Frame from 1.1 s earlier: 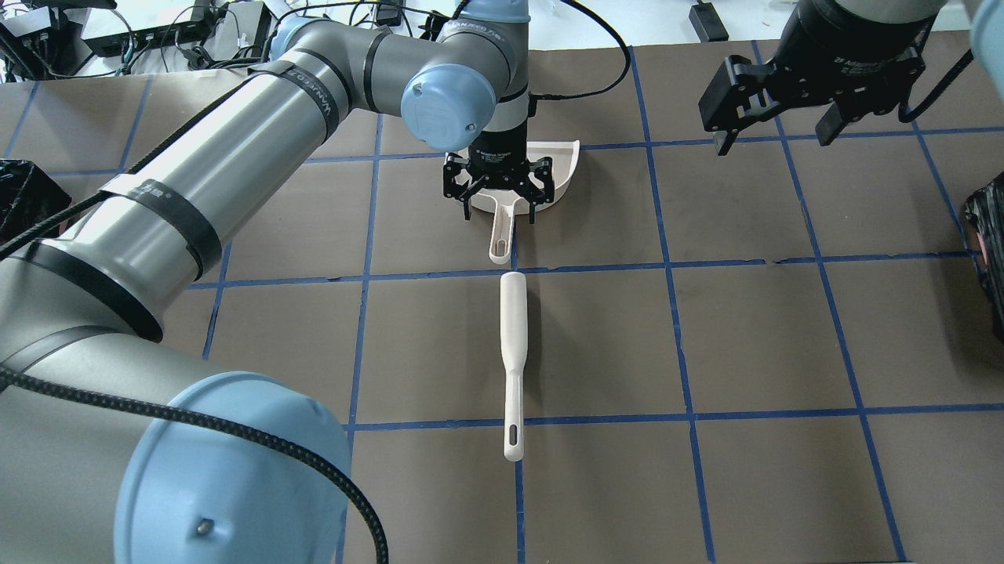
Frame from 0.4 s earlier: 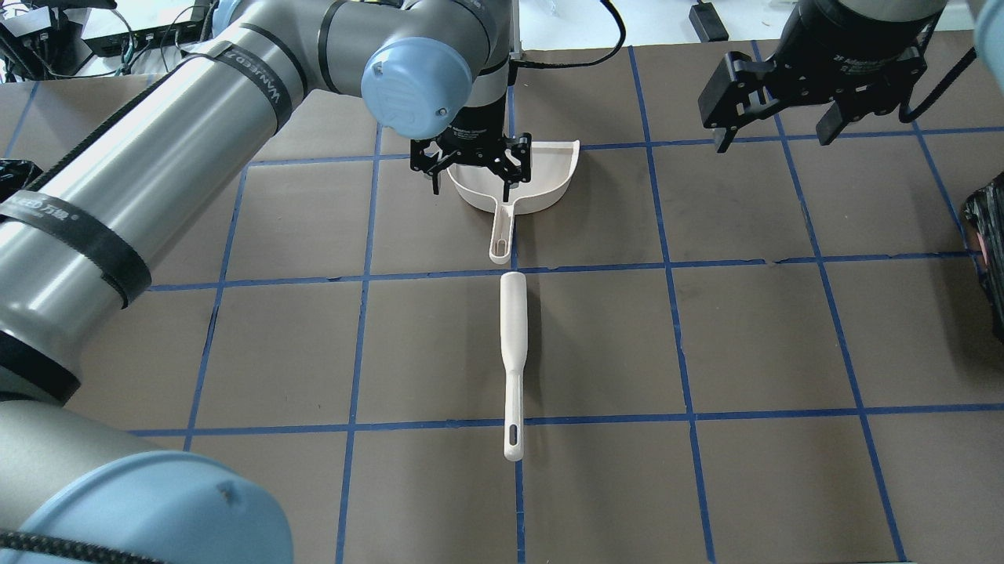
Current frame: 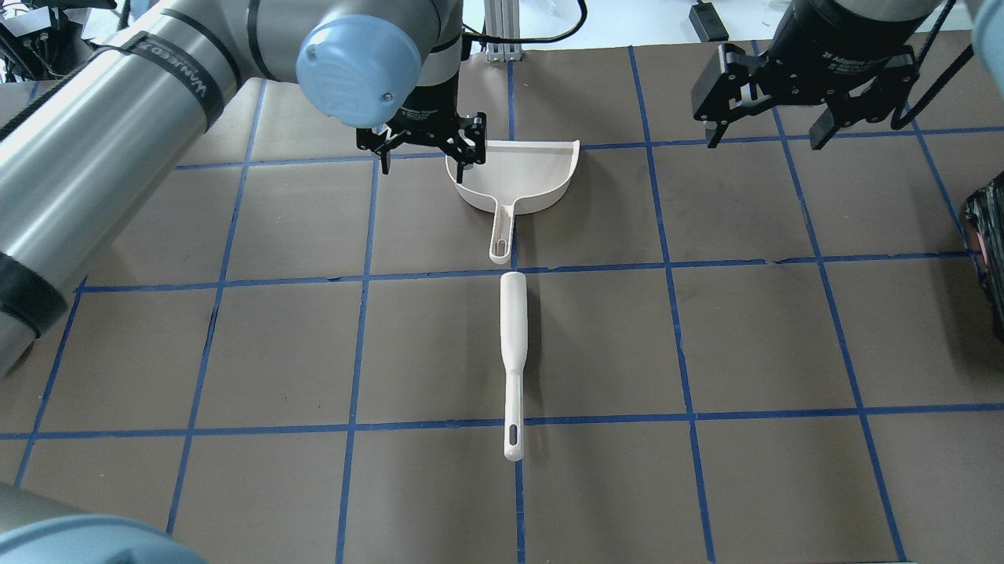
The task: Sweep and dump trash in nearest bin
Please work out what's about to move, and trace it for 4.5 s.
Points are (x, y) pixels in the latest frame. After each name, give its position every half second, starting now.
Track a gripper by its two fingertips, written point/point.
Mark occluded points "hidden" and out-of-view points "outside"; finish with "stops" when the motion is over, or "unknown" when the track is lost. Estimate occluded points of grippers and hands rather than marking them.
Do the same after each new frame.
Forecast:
robot's left gripper: (391, 172)/(458, 180) (319, 131)/(394, 138) (265, 115)/(349, 120) (232, 128)/(320, 128) (233, 148)/(320, 144) (233, 149)/(319, 144) (230, 149)/(316, 144) (229, 152)/(314, 146) (201, 157)/(284, 151) (121, 160)/(205, 156)

